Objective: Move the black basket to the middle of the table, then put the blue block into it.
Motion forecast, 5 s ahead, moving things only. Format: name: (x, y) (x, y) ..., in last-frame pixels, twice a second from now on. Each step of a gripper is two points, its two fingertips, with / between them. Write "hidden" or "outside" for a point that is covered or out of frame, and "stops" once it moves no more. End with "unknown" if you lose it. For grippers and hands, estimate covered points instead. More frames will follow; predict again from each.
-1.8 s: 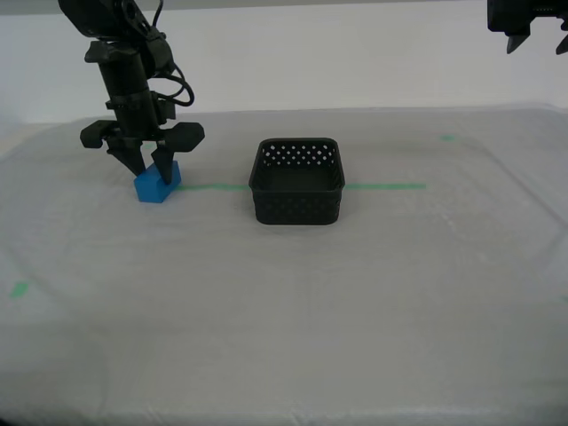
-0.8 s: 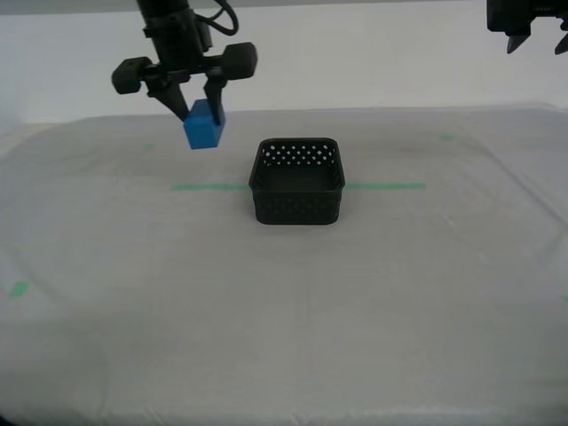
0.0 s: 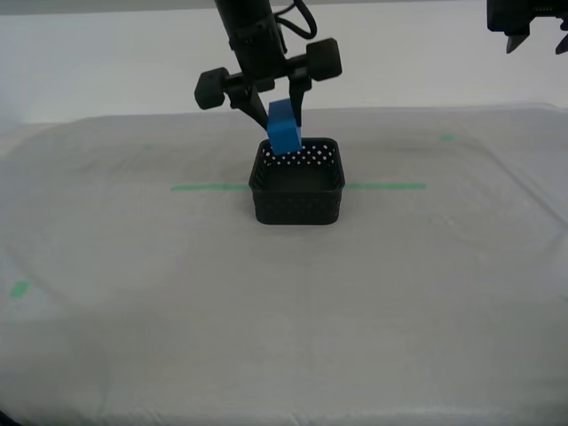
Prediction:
blue block: (284, 127) (297, 142) (296, 143) (291, 152) (292, 180) stops
left gripper: (272, 132)/(299, 128) (285, 144)/(313, 142) (284, 146)/(311, 144) (278, 149)/(307, 146) (275, 150)/(312, 146) (267, 147)/(314, 142) (245, 124)/(290, 120) (220, 103)/(263, 100) (182, 96)/(224, 94) (144, 88)/(185, 88) (129, 84)/(170, 85)
right gripper: (507, 53)/(556, 54) (508, 53)/(556, 54) (509, 53)/(556, 54) (508, 53)/(557, 54) (508, 53)/(557, 54) (510, 53)/(554, 54) (516, 53)/(548, 54) (519, 53)/(544, 54) (515, 53)/(549, 54) (510, 53)/(554, 54) (507, 51)/(556, 51)

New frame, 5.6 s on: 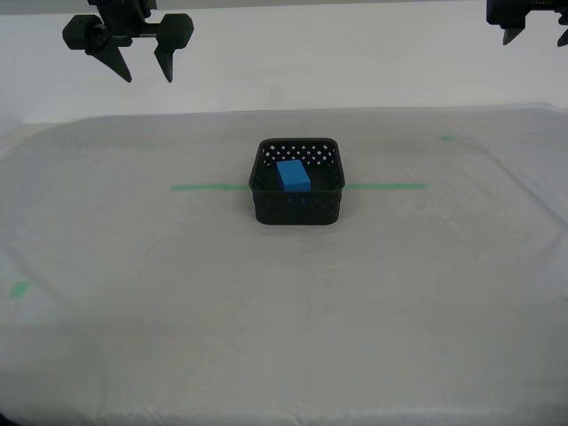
left gripper: (130, 83)/(170, 83) (130, 83)/(170, 83) (133, 79)/(172, 79) (134, 89)/(171, 89) (131, 99)/(171, 100) (118, 75)/(161, 78) (106, 70)/(151, 70) stops

